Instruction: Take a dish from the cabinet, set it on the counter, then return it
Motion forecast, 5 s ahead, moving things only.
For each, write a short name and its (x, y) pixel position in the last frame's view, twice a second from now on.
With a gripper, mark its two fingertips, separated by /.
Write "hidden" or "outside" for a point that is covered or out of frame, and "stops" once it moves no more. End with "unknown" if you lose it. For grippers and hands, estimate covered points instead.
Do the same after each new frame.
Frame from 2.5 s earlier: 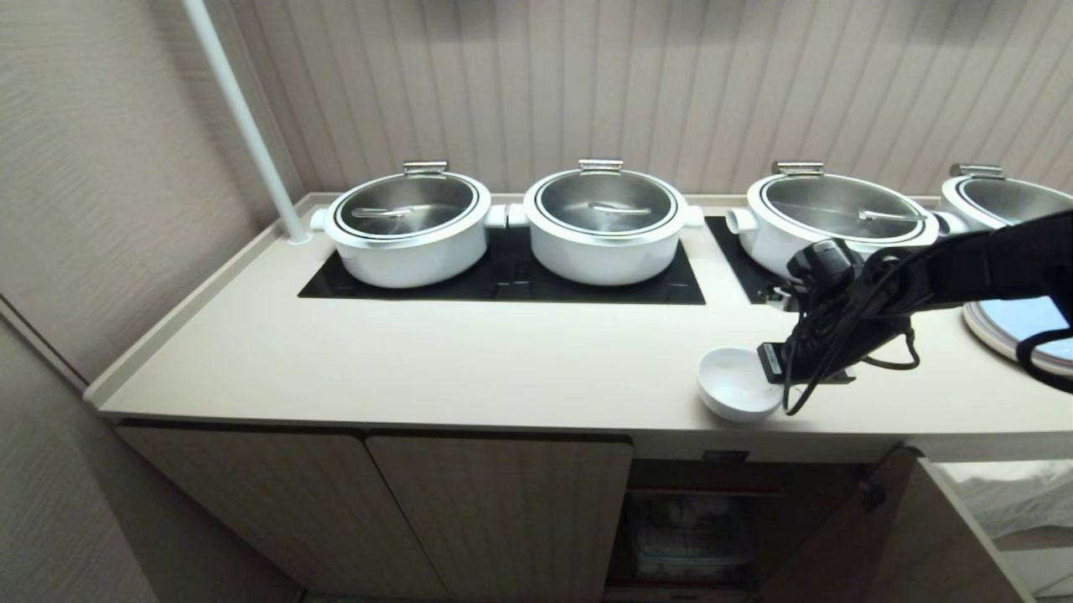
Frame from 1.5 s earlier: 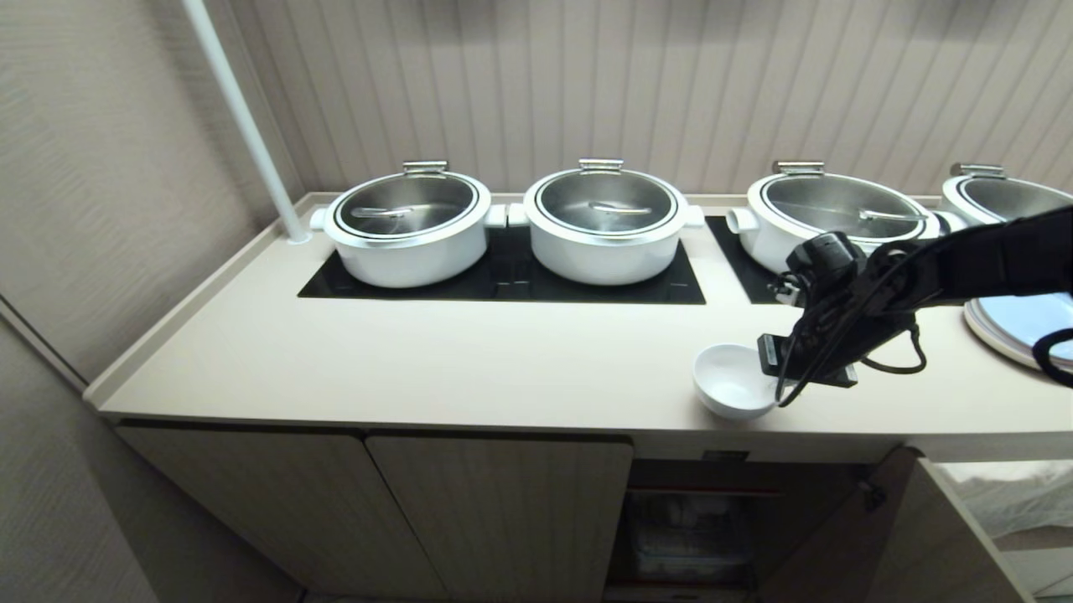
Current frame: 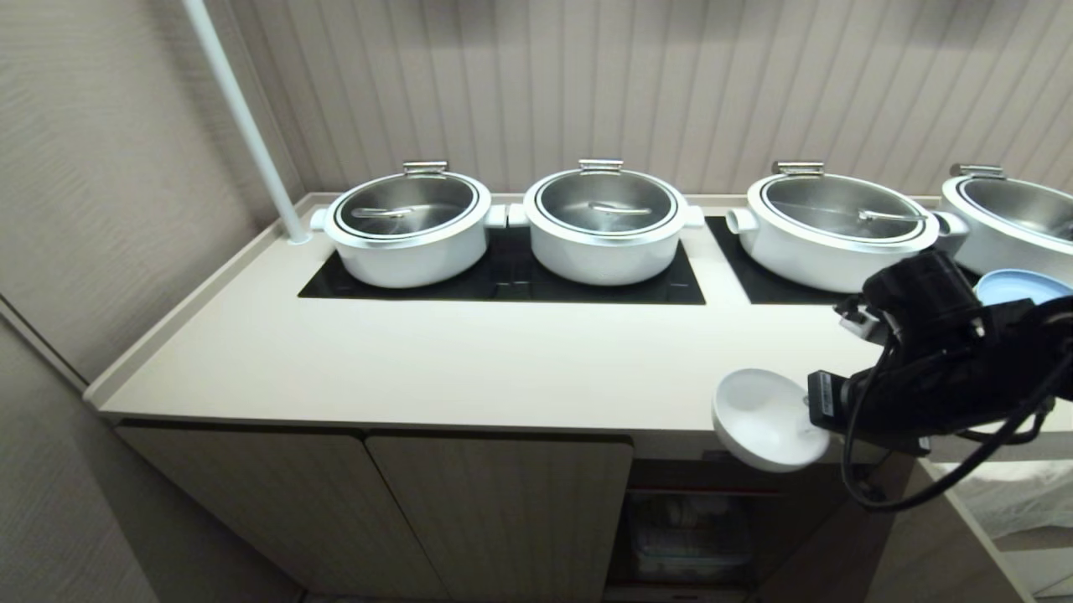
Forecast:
white bowl: (773, 420) (816, 485) (858, 549) (894, 594) (905, 600) hidden hidden hidden hidden hidden hidden
robot's right gripper: (803, 428)/(809, 430) (851, 484)/(859, 486) (902, 579)/(909, 579) outside outside outside outside outside outside outside outside

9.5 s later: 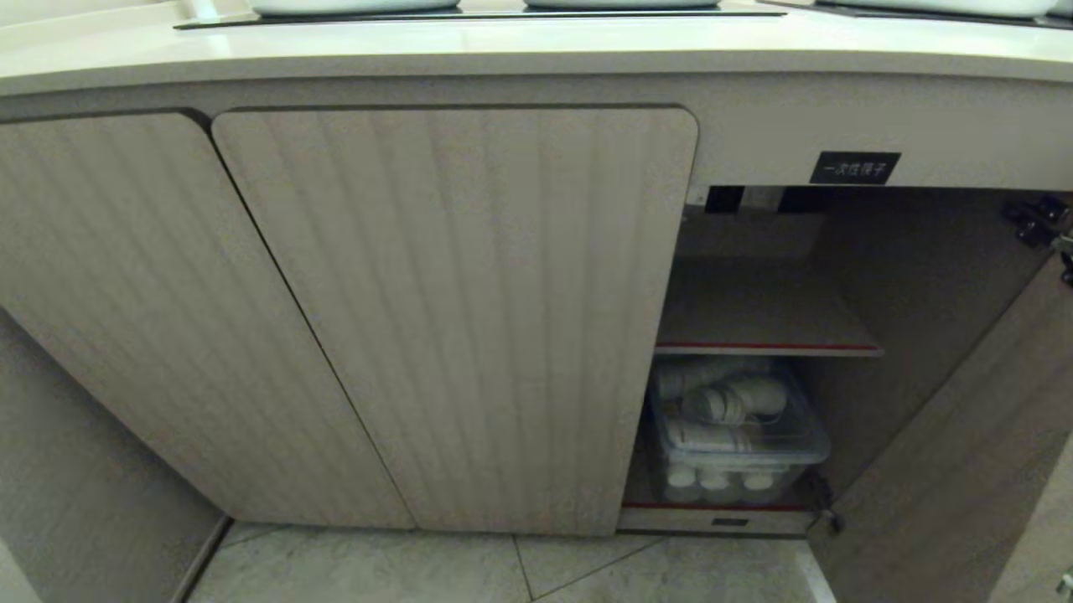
white bowl: hidden hidden hidden hidden hidden (900, 601) (862, 582) (831, 527) (825, 486) (819, 445) (829, 415)
robot's right gripper: outside outside outside outside outside outside (894, 596)/(901, 596) (864, 530)/(872, 532) (860, 494)/(868, 497) (852, 461)/(860, 464) (861, 432)/(868, 436)

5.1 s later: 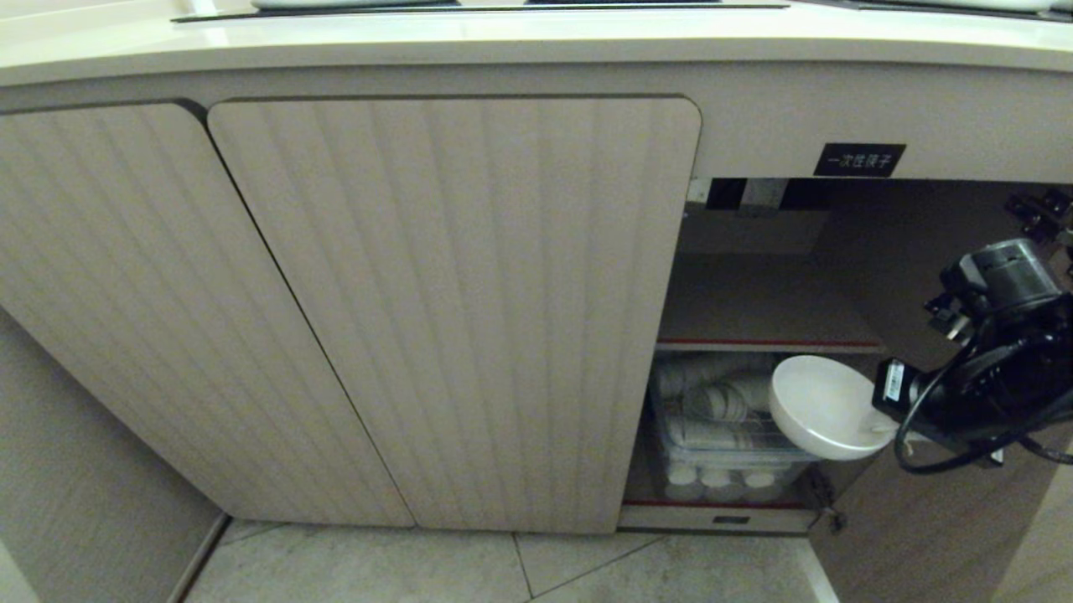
white bowl: (833, 407) (834, 378) (831, 357) (824, 338) (811, 327) (798, 315) (789, 313) (785, 318) stops
robot's right gripper: (866, 427)/(874, 431) (874, 398)/(881, 402) (866, 382)/(872, 386) (858, 364)/(864, 368) (842, 353)/(848, 357) (825, 337)/(830, 342) (815, 339)/(820, 343) (811, 340)/(816, 345) (809, 343)/(814, 347) (807, 336)/(812, 340) (805, 333)/(810, 337)

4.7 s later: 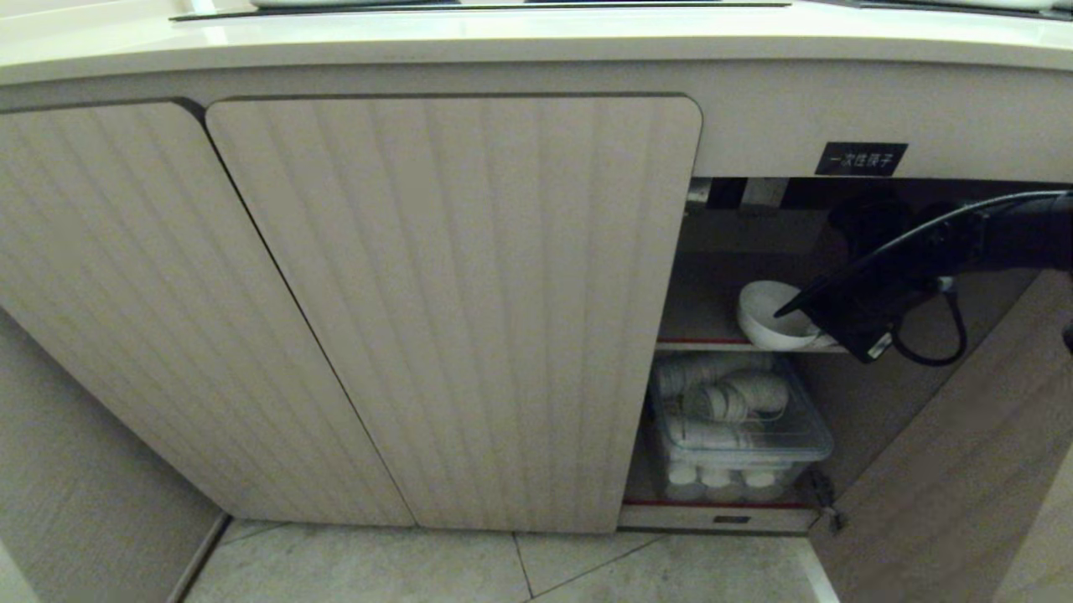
robot's right gripper: (807, 338)/(812, 342) (803, 331)/(808, 335) (802, 333)/(807, 337) (802, 334)/(807, 338) (800, 329)/(804, 333) (799, 330)/(804, 334) (796, 328)/(801, 331) (795, 329)/(799, 332) (793, 329)/(798, 332) (789, 327)/(800, 335) (777, 316)/(816, 346)

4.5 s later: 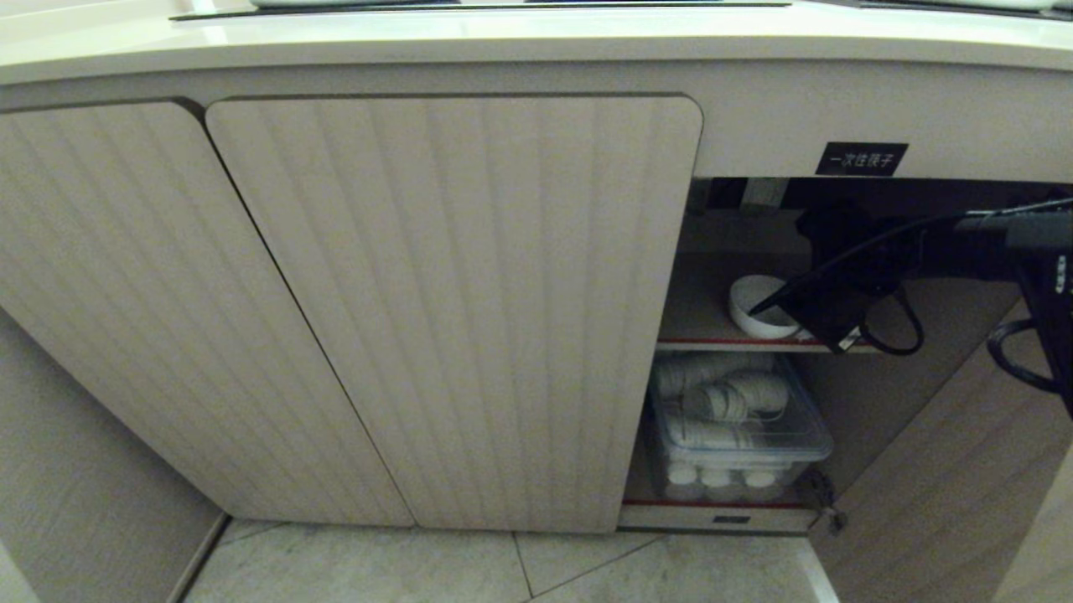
robot's right gripper: (791, 328)/(798, 334) (778, 316)/(815, 346) (776, 313)/(826, 351) (776, 304)/(831, 344) (777, 296)/(836, 335) (777, 292)/(841, 324) (772, 276)/(842, 293) (761, 262)/(833, 263) (782, 264)/(815, 264) (802, 266)/(805, 266) (807, 270)/(809, 270)

